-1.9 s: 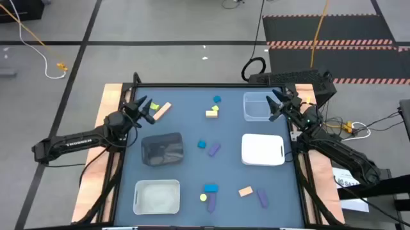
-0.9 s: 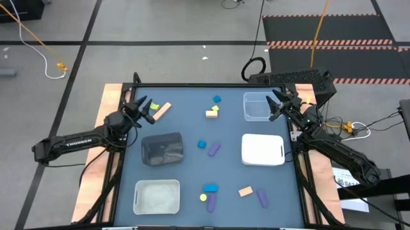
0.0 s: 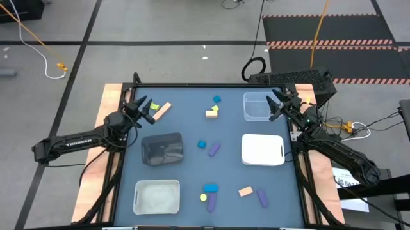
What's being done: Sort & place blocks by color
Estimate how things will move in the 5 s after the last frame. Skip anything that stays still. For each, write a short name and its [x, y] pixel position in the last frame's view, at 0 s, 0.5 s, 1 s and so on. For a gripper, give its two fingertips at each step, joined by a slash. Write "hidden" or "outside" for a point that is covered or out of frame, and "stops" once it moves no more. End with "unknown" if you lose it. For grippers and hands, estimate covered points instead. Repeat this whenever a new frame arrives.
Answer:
robot's left gripper: [148, 97]/[153, 100] [148, 97]/[153, 100] [148, 97]/[153, 100] [148, 97]/[153, 100] [141, 90]/[146, 91] [136, 86]/[138, 87] [135, 85]/[135, 86] [137, 78]/[137, 80] [162, 79]/[165, 80] [161, 75]/[165, 76] [161, 75]/[165, 76]
robot's right gripper: [266, 96]/[272, 90] [267, 95]/[274, 88] [270, 92]/[272, 90] [275, 87]/[275, 88] [283, 80]/[283, 78] [260, 73]/[264, 70] [241, 74]/[246, 70] [229, 76]/[234, 72] [220, 88]/[225, 81] [216, 96]/[219, 88] [217, 94]/[218, 87]

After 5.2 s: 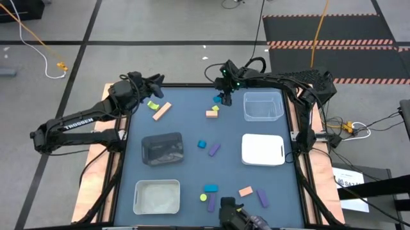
blue cube: [217, 99] [217, 99] [217, 99] [212, 83] [206, 62] hidden hidden hidden [255, 115] stops
robot's left gripper: [160, 74]/[164, 75] [158, 72]/[162, 73] [158, 72]/[162, 73] [154, 67]/[159, 69] [154, 67]/[158, 68] [159, 77]/[163, 79] [159, 87]/[164, 89] [163, 96]/[167, 98] [156, 108]/[161, 111] [157, 114]/[161, 117] [156, 112]/[161, 114]
robot's right gripper: [216, 96]/[217, 89] [216, 102]/[215, 95] [217, 103]/[217, 100] [212, 86]/[213, 82] [205, 65]/[208, 60] [231, 87]/[235, 86] [254, 110]/[258, 110] [253, 108]/[262, 107] [249, 96]/[258, 96] [249, 88]/[257, 88] [249, 89]/[257, 88]

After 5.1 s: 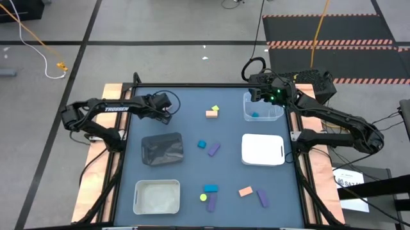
long orange block: hidden [163, 108] [164, 105] [168, 107] [184, 96] [194, 83] [195, 114] [185, 141] [166, 151] [168, 155] [169, 155]
robot's left gripper: [156, 111]/[160, 113] [152, 111]/[160, 115] [155, 112]/[161, 115] [159, 110]/[161, 111] [187, 102]/[188, 103] [191, 85]/[190, 87] [196, 122]/[196, 122] [176, 159]/[177, 159] [160, 153]/[161, 155] [159, 150]/[164, 155] [163, 148]/[168, 154]
robot's right gripper: [249, 89]/[257, 88] [249, 89]/[257, 88] [249, 88]/[257, 88] [249, 88]/[257, 88] [249, 88]/[257, 88] [247, 82]/[255, 79] [240, 86]/[246, 80] [232, 96]/[236, 87] [222, 109]/[226, 100] [214, 117]/[219, 107] [209, 117]/[214, 108]

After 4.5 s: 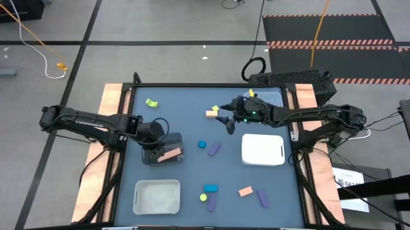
short orange block: [211, 114] [211, 114] [211, 114] [211, 110] [210, 99] [204, 90] [196, 104] [194, 103] [193, 107] [193, 108] [193, 120]
robot's left gripper: [159, 150]/[164, 155] [163, 148]/[168, 154] [166, 146]/[171, 151] [179, 141]/[182, 146] [180, 123]/[185, 128] [186, 94]/[190, 104] [189, 95]/[193, 105] [197, 103]/[199, 113] [197, 101]/[198, 112] [197, 104]/[198, 112] [198, 107]/[198, 112]
robot's right gripper: [214, 117]/[219, 107] [209, 117]/[214, 108] [210, 118]/[213, 108] [210, 117]/[212, 114] [207, 101]/[209, 98] [205, 94]/[206, 90] [196, 108]/[196, 103] [195, 108]/[195, 103] [195, 113]/[195, 108] [195, 114]/[195, 110] [199, 118]/[199, 110]

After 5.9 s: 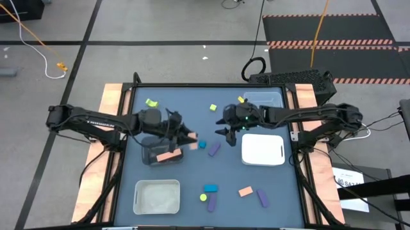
short orange block: [193, 141] [179, 148] [172, 147] [170, 145] stops
purple block: [214, 149] [214, 149] [214, 149] hidden hidden hidden hidden hidden hidden hidden [213, 105]
robot's left gripper: [197, 136]/[197, 140] [177, 150]/[178, 154] [167, 145]/[171, 150] [168, 144]/[173, 150] [168, 145]/[173, 151] [168, 145]/[173, 151] [168, 145]/[173, 151] [168, 145]/[173, 151] [168, 146]/[173, 152] [179, 143]/[182, 149] [192, 130]/[194, 136]
robot's right gripper: [214, 132]/[216, 124] [209, 146]/[208, 137] [212, 150]/[211, 142] [211, 154]/[209, 146] [214, 158]/[213, 151] [217, 156]/[216, 150] [219, 156]/[218, 149] [220, 156]/[220, 152] [215, 140]/[215, 137] [204, 105]/[205, 101] [215, 110]/[216, 106]

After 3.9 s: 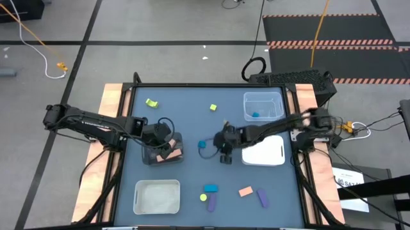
purple block: hidden hidden [213, 105] hidden hidden [258, 155] stops
blue cube: [202, 144] [202, 144] [202, 144] [202, 144] [202, 144] [202, 144] [202, 144] [202, 144] [202, 144] [202, 138] [202, 127]
robot's left gripper: [168, 145]/[173, 151] [176, 145]/[180, 150] [191, 135]/[193, 141] [189, 113]/[194, 120] [172, 101]/[180, 104] [173, 114]/[178, 119] [178, 120]/[183, 126] [178, 132]/[182, 138] [178, 139]/[182, 144] [177, 135]/[180, 140] [177, 130]/[181, 135]
robot's right gripper: [218, 147]/[218, 144] [204, 109]/[205, 106] [210, 106]/[211, 103] [246, 138]/[247, 136] [254, 151]/[257, 148] [249, 153]/[255, 147] [234, 139]/[238, 131] [217, 137]/[221, 128] [204, 144]/[207, 134] [201, 148]/[203, 138] [201, 146]/[202, 142]

